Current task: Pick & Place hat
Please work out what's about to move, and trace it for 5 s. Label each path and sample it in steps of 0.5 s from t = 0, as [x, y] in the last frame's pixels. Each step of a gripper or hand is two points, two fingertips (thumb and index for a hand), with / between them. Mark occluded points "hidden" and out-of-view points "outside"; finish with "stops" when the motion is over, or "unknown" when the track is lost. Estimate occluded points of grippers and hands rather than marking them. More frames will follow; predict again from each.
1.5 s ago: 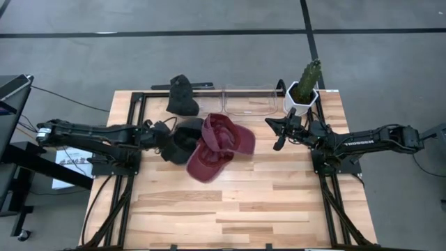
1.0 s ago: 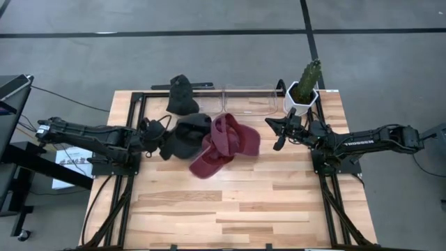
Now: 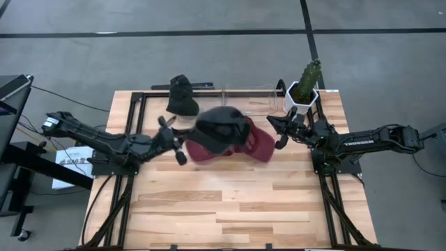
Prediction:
black baseball cap: [220, 130] [227, 132] [234, 133] [241, 135] [235, 132] [233, 130] [233, 129] [228, 132] [225, 133] [229, 137] [235, 144]
robot's left gripper: [195, 130]/[195, 131] [214, 138]/[214, 139] [219, 139]/[220, 140] [223, 137]/[223, 138] [220, 135]/[220, 135] [214, 126]/[214, 126] [214, 129]/[214, 130] [198, 129]/[198, 130] [205, 126]/[205, 127] [212, 130]/[212, 131] [218, 143]/[218, 144]
robot's right gripper: [267, 117]/[267, 117] [268, 121]/[268, 121] [274, 111]/[274, 111] [259, 107]/[259, 107] [260, 108]/[260, 108] [255, 113]/[255, 113] [267, 104]/[267, 104] [266, 105]/[266, 105] [251, 117]/[251, 117] [242, 125]/[242, 125] [254, 109]/[254, 109]

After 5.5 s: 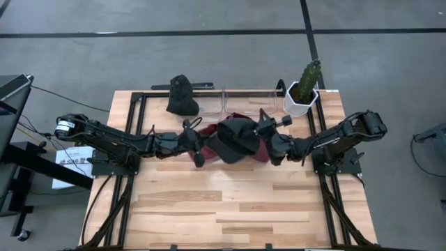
black baseball cap: [233, 139] [234, 153] [234, 146] [234, 147] [232, 144] [230, 134] [229, 122] [227, 109] [226, 106] [226, 109] [226, 111]
robot's left gripper: [214, 137]/[214, 138] [215, 149]/[215, 150] [213, 132]/[213, 133] [216, 151]/[216, 152] [212, 137]/[212, 138] [206, 124]/[207, 125] [205, 120]/[205, 121] [201, 113]/[202, 113] [199, 110]/[200, 111] [200, 111]/[200, 112] [205, 117]/[205, 118]
robot's right gripper: [259, 110]/[259, 110] [260, 109]/[260, 109] [252, 111]/[252, 111] [254, 108]/[254, 108] [250, 110]/[250, 110] [249, 119]/[249, 119] [247, 126]/[247, 126] [234, 140]/[234, 140] [234, 134]/[234, 134] [231, 134]/[236, 127] [227, 135]/[232, 126]

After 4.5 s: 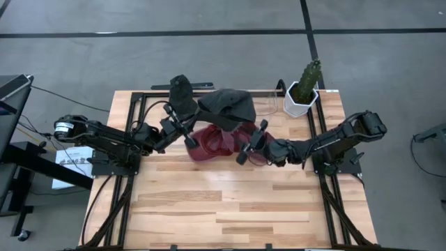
black baseball cap: [226, 109] [226, 111] [226, 114] [227, 116] [229, 116] [234, 112] stops
robot's left gripper: [200, 111]/[200, 112] [205, 117]/[205, 118] [208, 118]/[208, 120] [195, 107]/[199, 111] [195, 105]/[197, 110] [221, 108]/[222, 112] [233, 113]/[234, 118] [235, 100]/[236, 104] [234, 92]/[236, 96] [233, 99]/[234, 104] [229, 95]/[230, 100]
robot's right gripper: [231, 134]/[236, 127] [227, 135]/[232, 126] [229, 130]/[230, 130] [231, 130]/[231, 130] [237, 123]/[237, 123] [244, 118]/[244, 118] stops

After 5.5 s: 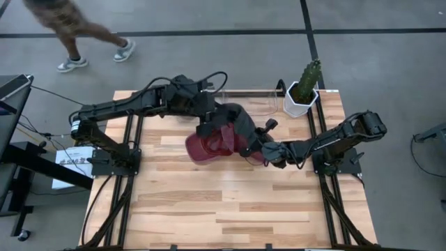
black baseball cap: [232, 121] [230, 126] [230, 126] [229, 126] [229, 127] [229, 128] [229, 127] [227, 122] [222, 113] [215, 102] [208, 91]
robot's left gripper: [224, 107]/[224, 112] [226, 117]/[226, 122] [230, 117]/[230, 122] [229, 111]/[229, 116] [228, 108]/[228, 116] [229, 107]/[230, 115] [231, 112]/[231, 112] [230, 106]/[230, 106] [224, 94]/[224, 94] [216, 79]/[216, 79] [214, 75]/[214, 75]
robot's right gripper: [245, 124]/[245, 123] [243, 127]/[243, 126] [241, 128]/[242, 128] [242, 128]/[242, 128] [242, 128]/[242, 128] [241, 130]/[241, 130] [241, 130]/[241, 130] [240, 128]/[244, 124] [239, 133]/[246, 123] stops

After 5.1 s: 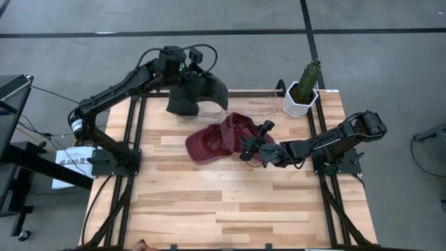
black baseball cap: [206, 89] [200, 91] [194, 92] [190, 94] [192, 94] [193, 91] [192, 90] [192, 93] [193, 97] stops
hand on the left: outside outside [148, 245]/[155, 242] [146, 242]/[154, 239] [149, 240]/[158, 237] [150, 231]/[159, 228] [148, 223]/[157, 220] [150, 227]/[159, 224] [152, 232]/[162, 230] [146, 236]/[155, 234] [144, 238]/[152, 236]
robot's left gripper: [212, 75]/[212, 75] [201, 70]/[201, 71] [194, 72]/[194, 72] [192, 80]/[192, 80] [195, 79]/[195, 79] [197, 74]/[197, 75] [192, 70]/[192, 70] [193, 78]/[193, 78] [194, 87]/[194, 88] [189, 84]/[188, 84] [187, 89]/[187, 89]
robot's right gripper: [239, 134]/[246, 123] [239, 133]/[247, 123] [240, 131]/[247, 121] [240, 131]/[247, 121] [240, 131]/[247, 121] [237, 131]/[244, 120] [237, 131]/[244, 120] [235, 128]/[243, 118] [231, 126]/[239, 117] [230, 123]/[238, 115] [212, 129]/[216, 120]

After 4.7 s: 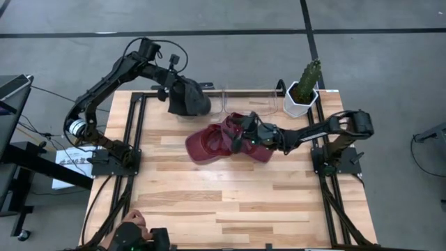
hand on the left: [143, 238]/[151, 236] [145, 238]/[153, 236] [145, 238]/[153, 236] [147, 239]/[155, 237] [151, 242]/[160, 239] [154, 244]/[164, 242] [151, 241]/[161, 238] [148, 239]/[158, 236] outside outside outside
robot's left gripper: [188, 84]/[188, 84] [188, 90]/[188, 90] [188, 91]/[188, 91] [188, 89]/[188, 89] [193, 89]/[193, 89] [195, 97]/[195, 97] [191, 93]/[191, 93] [191, 91]/[191, 93] [193, 97]/[193, 99] [187, 92]/[187, 94] [187, 96]/[187, 98]
robot's right gripper: [223, 128]/[230, 119] [207, 125]/[210, 117] [208, 119]/[210, 112] [213, 107]/[213, 106] [209, 97]/[209, 97] [210, 97]/[210, 97] [200, 102]/[200, 102] stops

